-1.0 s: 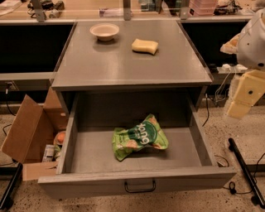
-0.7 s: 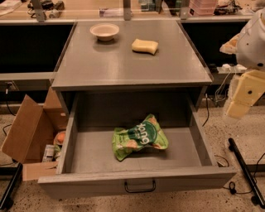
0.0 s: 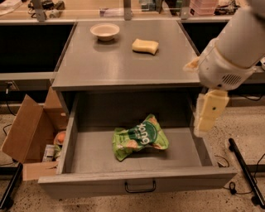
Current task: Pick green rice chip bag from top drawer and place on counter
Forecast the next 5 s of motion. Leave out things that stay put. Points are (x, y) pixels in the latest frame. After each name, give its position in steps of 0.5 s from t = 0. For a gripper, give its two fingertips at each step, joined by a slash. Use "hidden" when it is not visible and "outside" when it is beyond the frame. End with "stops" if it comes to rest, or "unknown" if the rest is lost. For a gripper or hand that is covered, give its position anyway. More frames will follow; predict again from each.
green rice chip bag: (140, 137) (140, 137) (140, 137) (140, 137) (140, 137) (140, 138) (140, 139) (144, 134) (153, 124) (161, 112) (161, 105)
robot gripper with yellow fingers: (200, 134)/(185, 68) (180, 157)/(162, 99) (169, 161)/(150, 107) (163, 156)/(144, 106) (157, 154)/(138, 109) (152, 151)/(137, 117) (147, 149)/(136, 125) (151, 140)/(144, 123) (159, 130)/(154, 114) (167, 120)/(164, 102) (166, 112)/(164, 94)

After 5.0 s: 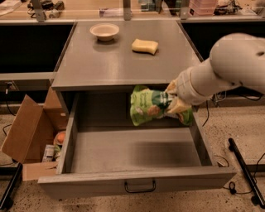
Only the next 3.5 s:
green rice chip bag: (161, 105) (157, 74) (150, 48) (149, 47) (149, 50) (148, 53) (149, 51) (152, 52)
robot gripper with yellow fingers: (166, 112)/(164, 94) (165, 82)/(163, 64) (158, 58)/(159, 39) (156, 55)/(158, 38) (154, 57)/(157, 41) (153, 60)/(157, 44) (153, 58)/(157, 43) (158, 65)/(163, 30)

